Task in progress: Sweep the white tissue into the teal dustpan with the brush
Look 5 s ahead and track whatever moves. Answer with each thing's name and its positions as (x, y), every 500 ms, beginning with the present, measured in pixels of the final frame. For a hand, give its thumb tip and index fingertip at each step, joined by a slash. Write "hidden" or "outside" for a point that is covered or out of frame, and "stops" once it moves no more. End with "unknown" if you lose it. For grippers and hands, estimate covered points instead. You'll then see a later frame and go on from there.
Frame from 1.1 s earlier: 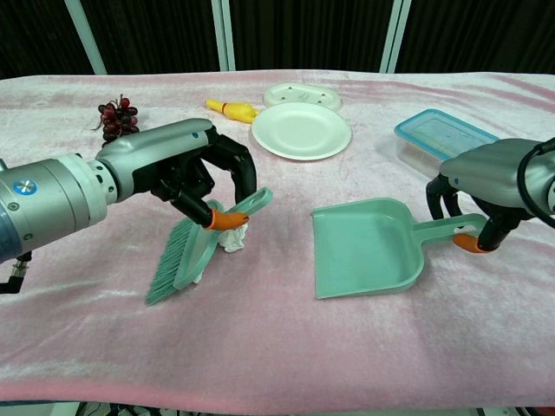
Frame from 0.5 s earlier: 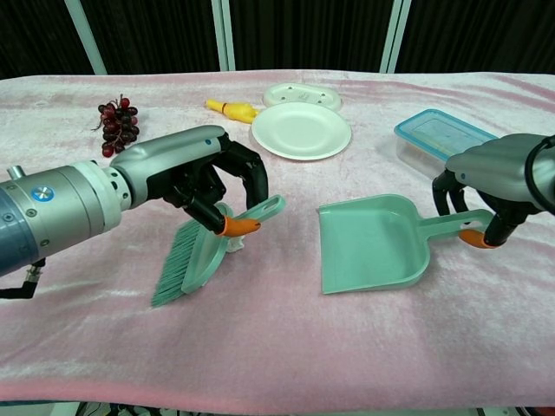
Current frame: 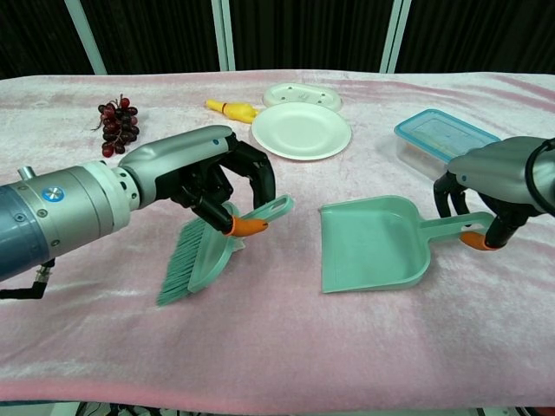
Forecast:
teal hand brush: (212, 250) (246, 246) (298, 223) (311, 191) (244, 201) (255, 217) (331, 221) (377, 206) (328, 158) (210, 145) (139, 161)
teal dustpan: (385, 243) (386, 242) (391, 240) (395, 240) (376, 245) (358, 247) (360, 244) (364, 241) (364, 242) stops
crumpled white tissue: (231, 237) (232, 236) hidden hidden (293, 217) (294, 217) hidden (332, 215) (331, 215) stops
crumpled white tissue: hidden hidden (246, 256) (263, 252) (263, 252) (270, 253) (307, 258) (327, 255) stops
left robot hand: (267, 225)/(268, 209) (307, 225)/(307, 206) (367, 201)/(367, 179) (379, 162)/(377, 140) (304, 175)/(303, 158) (314, 192)/(313, 175) (396, 195)/(392, 174) (454, 173)/(449, 150) (398, 128)/(397, 106) (274, 147)/(283, 127) (201, 171)/(210, 154)
right robot hand: (460, 236)/(446, 218) (462, 236)/(447, 218) (467, 233)/(453, 215) (472, 233)/(458, 216) (452, 240)/(437, 222) (432, 242)/(418, 223) (434, 241)/(420, 222) (439, 237)/(425, 219) (439, 237)/(425, 218) (435, 240)/(422, 222) (437, 241)/(423, 223)

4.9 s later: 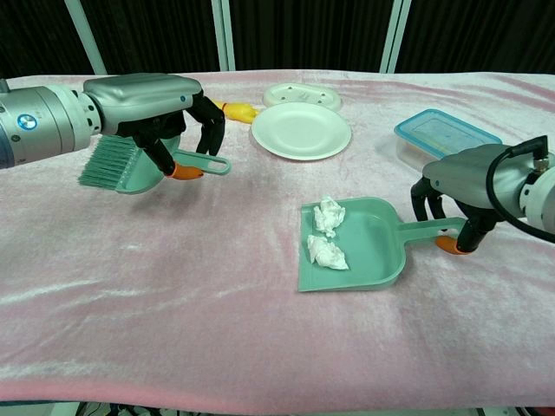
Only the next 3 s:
teal hand brush: (141, 162) (129, 155) (121, 159) (97, 199) (97, 242) stops
teal dustpan: (360, 243) (369, 255) stops
crumpled white tissue: (329, 216) (327, 230) stops
crumpled white tissue: (326, 253) (334, 265) stops
left robot hand: (203, 173)/(212, 156) (192, 164)/(200, 146) (183, 167)/(191, 150) (164, 210)/(173, 192) (143, 233)/(168, 196) (127, 209)/(161, 154) outside
right robot hand: (435, 240)/(422, 222) (443, 246)/(428, 228) (458, 263)/(410, 197) (469, 253)/(419, 181) (485, 246)/(432, 171) (503, 234)/(448, 153) outside

